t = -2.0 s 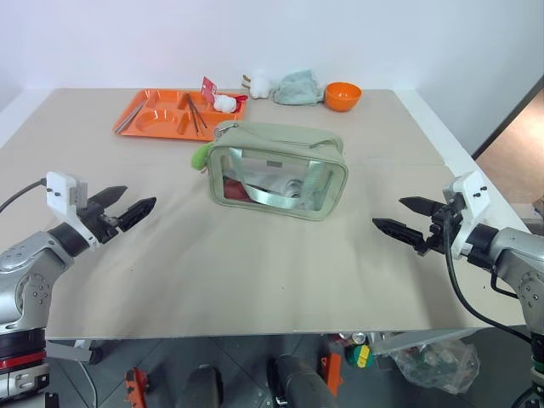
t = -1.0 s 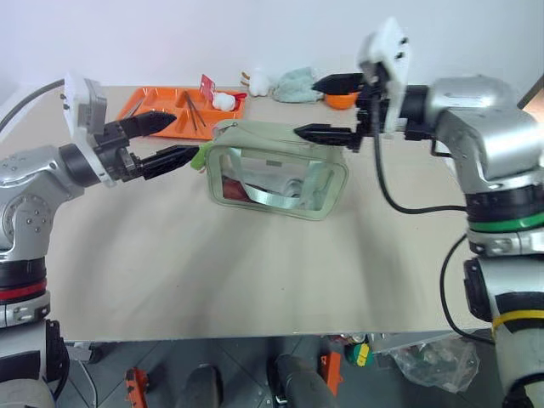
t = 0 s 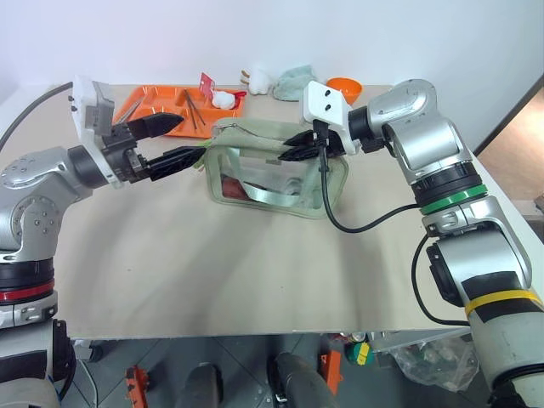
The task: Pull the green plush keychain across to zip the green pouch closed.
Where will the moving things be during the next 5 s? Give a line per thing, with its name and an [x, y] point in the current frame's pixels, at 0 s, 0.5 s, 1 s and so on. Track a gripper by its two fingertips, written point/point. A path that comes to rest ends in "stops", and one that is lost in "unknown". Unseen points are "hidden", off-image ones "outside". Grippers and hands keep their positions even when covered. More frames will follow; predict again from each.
green pouch with clear window: [277, 168] [276, 171] [269, 187] [259, 199] [258, 200] stops
green plush keychain: [202, 153] [199, 160] [184, 184] [172, 197] stops
left gripper: [184, 118]/[207, 149] [175, 108]/[198, 134] [167, 107]/[190, 128] [172, 111]/[194, 132] [188, 124]/[205, 151] [203, 137]/[216, 170] [200, 138]/[211, 172] [174, 138]/[187, 165] [141, 168]/[157, 186] [154, 191]/[170, 210] [168, 203]/[179, 218]
right gripper: [283, 144]/[277, 158] [283, 149]/[278, 162] [276, 163]/[272, 177] [274, 180]/[269, 194] [301, 182]/[296, 201] [328, 183]/[323, 207] [336, 184]/[331, 206] [329, 185]/[324, 197] [325, 188]/[321, 196] stops

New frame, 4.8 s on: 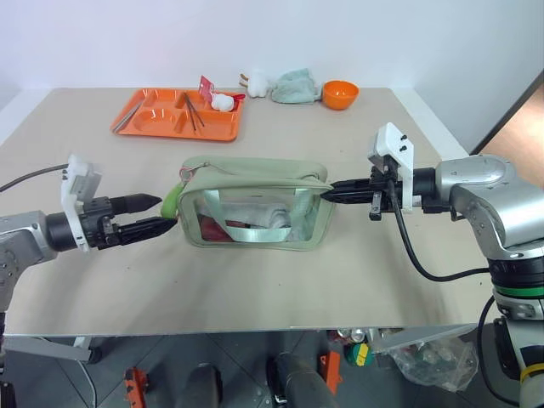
green plush keychain: [173, 201] [173, 203] [165, 177] [221, 154] [233, 156] [230, 159] [229, 159] [230, 160] [231, 157] [235, 157] [236, 156]
left gripper: [162, 200]/[178, 221] [176, 208]/[180, 214] [168, 184]/[170, 187] [219, 161]/[220, 165] [229, 147]/[236, 173] [200, 121]/[211, 155] [177, 175]/[189, 202] [187, 198]/[192, 208] [192, 196]/[194, 199] [196, 195]/[197, 198] [197, 194]/[198, 197]
right gripper: [324, 188]/[320, 196] [325, 188]/[321, 196] [324, 186]/[320, 195] [323, 185]/[319, 193] [323, 184]/[319, 192] [321, 184]/[317, 192] [320, 184]/[316, 191] [320, 184]/[316, 192] [322, 184]/[318, 193] [356, 159]/[342, 196] [296, 117]/[279, 150]

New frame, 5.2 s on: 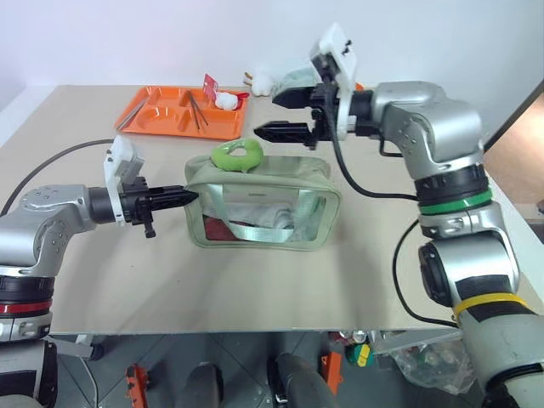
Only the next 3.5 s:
green plush keychain: [237, 156] [238, 156] [238, 156] [255, 156] [327, 160] [386, 169] [364, 207] [345, 238]
right gripper: [272, 100]/[253, 131] [254, 110]/[241, 133] [245, 128]/[238, 141] [254, 139]/[251, 147] [326, 144]/[324, 150] [383, 156]/[381, 161] [358, 196]/[356, 201] [337, 229]/[334, 235]

